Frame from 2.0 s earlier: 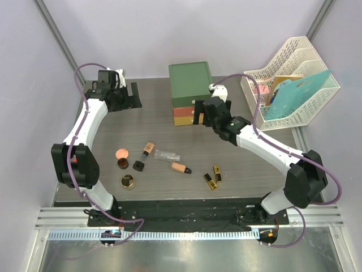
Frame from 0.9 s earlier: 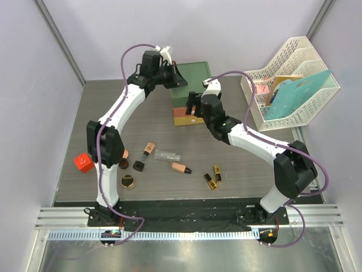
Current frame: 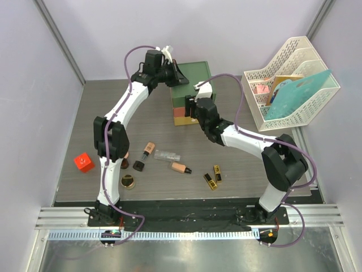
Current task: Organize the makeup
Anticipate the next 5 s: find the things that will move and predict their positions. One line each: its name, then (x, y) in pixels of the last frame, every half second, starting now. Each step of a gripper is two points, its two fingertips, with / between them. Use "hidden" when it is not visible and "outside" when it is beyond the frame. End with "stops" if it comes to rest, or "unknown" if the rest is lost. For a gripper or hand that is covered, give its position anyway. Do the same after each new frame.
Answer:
green drawer: (191, 92) (192, 91) (192, 91) (193, 92) (194, 97) (196, 103) (197, 106) stops
robot's right gripper: (187, 104)/(200, 102) (191, 100)/(202, 99) (194, 99)/(200, 98) (195, 99)/(198, 99) (196, 106)/(200, 106) (198, 115)/(202, 114) (195, 120)/(206, 118) (193, 130)/(206, 126) (184, 166)/(192, 158) (175, 173)/(181, 164) (176, 172)/(179, 167)

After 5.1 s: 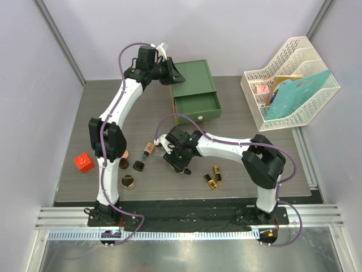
peach foundation tube with black cap: (180, 168) hidden hidden hidden (192, 109) stops
clear plastic bottle: (167, 156) (167, 155) (167, 155) (167, 155) (167, 155) (167, 155) (167, 155) (167, 155) (165, 150) (173, 124) (189, 98)
robot's right gripper: (177, 170)/(181, 165) (168, 143)/(172, 136) (183, 102)/(188, 96) (185, 105)/(190, 99) (183, 106)/(193, 96) (163, 121)/(170, 107) (166, 154)/(171, 141) (163, 160)/(166, 153) (163, 157)/(166, 150) (156, 119)/(160, 111) (190, 97)/(195, 90)

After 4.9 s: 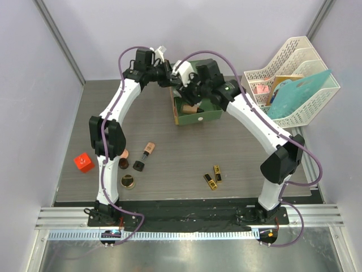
clear plastic bottle: (187, 97) (195, 102) (200, 105) hidden (200, 106) (200, 106) (200, 106) (200, 106) (200, 106) (200, 106) hidden
peach cream tube with grey cap: (148, 150) (148, 150) (148, 150) (148, 150) (148, 150) (148, 150) (148, 150) (145, 146) (144, 145) (149, 144) (147, 125)
robot's right gripper: (182, 99)/(188, 91) (194, 104)/(199, 97) (196, 105)/(206, 92) (160, 114)/(169, 96) (152, 153)/(159, 138) (150, 161)/(157, 147) (147, 155)/(155, 142) (147, 151)/(155, 139) (145, 146)/(150, 139) (153, 148)/(158, 140) (150, 129)/(156, 120)

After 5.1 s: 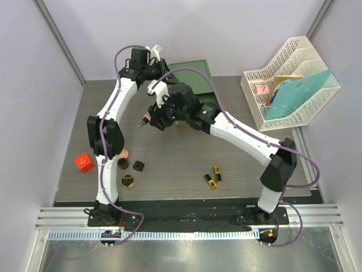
green drawer: (197, 107) (197, 107) (197, 107) (197, 107) (197, 107) (196, 105) (193, 92) stops
peach cream tube with grey cap: (146, 119) (181, 99) (194, 109) (196, 112) hidden hidden hidden hidden hidden hidden hidden
robot's right gripper: (152, 121)/(159, 113) (185, 102)/(194, 96) (194, 108)/(206, 101) (195, 102)/(206, 97) (201, 122)/(201, 122) (199, 124)/(199, 124) (192, 101)/(192, 101) (193, 106)/(194, 105) (193, 117)/(200, 114) (191, 114)/(198, 112) (191, 109)/(198, 107)

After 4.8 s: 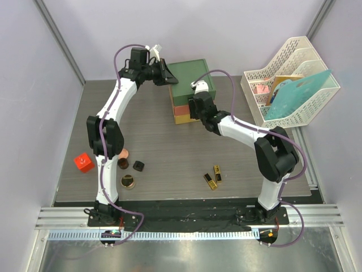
orange-red drawer: (192, 101) (192, 101) (192, 101) (193, 104) (195, 112) (197, 118) stops
robot's left gripper: (177, 82)/(177, 81) (177, 82)/(177, 81) (176, 82)/(177, 81) (176, 82)/(177, 81) (176, 82)/(177, 82) (176, 82)/(177, 82) (176, 82)/(177, 82) (175, 82)/(176, 82) (175, 83)/(176, 82) (173, 83)/(174, 83) (163, 78)/(167, 76)
robot's right gripper: (192, 110)/(199, 108) (191, 110)/(198, 109) (194, 110)/(197, 109) (194, 110)/(198, 110) (197, 123)/(200, 122) (198, 132)/(203, 130) (198, 137)/(206, 134) (184, 152)/(192, 145) (153, 161)/(159, 152) (137, 164)/(143, 151) (138, 165)/(144, 152)

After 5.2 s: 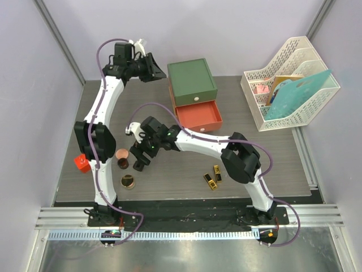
round pink powder puff: (122, 154) (122, 154) (122, 154) (123, 153) (124, 153) (127, 146) (156, 105) (190, 109) (197, 118) stops
robot's left gripper: (162, 77)/(167, 75) (130, 106)/(144, 100) (117, 154)/(136, 147) (114, 155)/(133, 147) (119, 158)/(131, 152) (126, 150)/(126, 150) (158, 105)/(158, 105) (191, 111)/(192, 111) (190, 110)/(204, 109) (142, 119)/(157, 116) (114, 165)/(132, 159)
robot's right gripper: (140, 162)/(146, 149) (154, 120)/(167, 107) (200, 69)/(203, 69) (195, 74)/(195, 74) (194, 75)/(194, 75) (193, 75)/(193, 75) stops

